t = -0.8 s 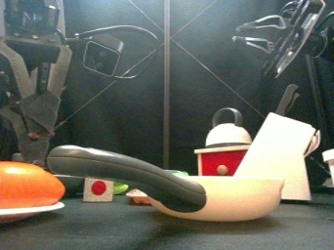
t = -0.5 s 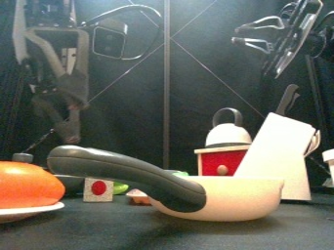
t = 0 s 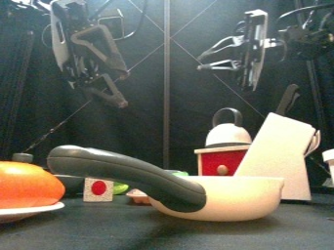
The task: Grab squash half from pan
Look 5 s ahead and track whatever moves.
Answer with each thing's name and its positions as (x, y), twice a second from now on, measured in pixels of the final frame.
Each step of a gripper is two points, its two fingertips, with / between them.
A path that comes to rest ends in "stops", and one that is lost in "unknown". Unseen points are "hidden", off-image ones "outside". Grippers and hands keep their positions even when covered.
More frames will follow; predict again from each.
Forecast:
white toy pan with gray handle: (183, 189) (183, 189) (183, 189) (183, 189) (183, 189) (183, 189) (183, 189) (188, 189) (189, 188) (172, 178) (176, 183)
left gripper: (126, 76)/(124, 105) (97, 47)/(103, 72) (81, 51)/(89, 75) (79, 58)/(85, 82) (76, 65)/(82, 89) (77, 68)/(82, 92) (77, 70)/(82, 93) stops
right gripper: (199, 58)/(198, 68) (184, 48)/(184, 61) (170, 58)/(172, 72) (181, 97)/(183, 105) (192, 136)/(195, 137) (205, 171)/(215, 168) (210, 192)/(217, 187) (210, 202)/(215, 195) (210, 202)/(214, 198) (206, 163)/(210, 162) (209, 155)/(212, 155)

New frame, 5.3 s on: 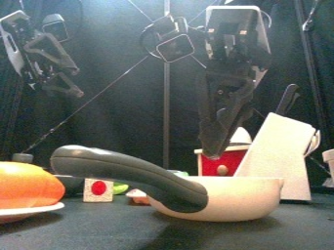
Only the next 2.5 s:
right gripper: (211, 156)/(215, 157) (200, 166)/(207, 167) (198, 181)/(206, 178) (206, 194)/(211, 185) (209, 199)/(213, 190) (212, 203)/(215, 195)

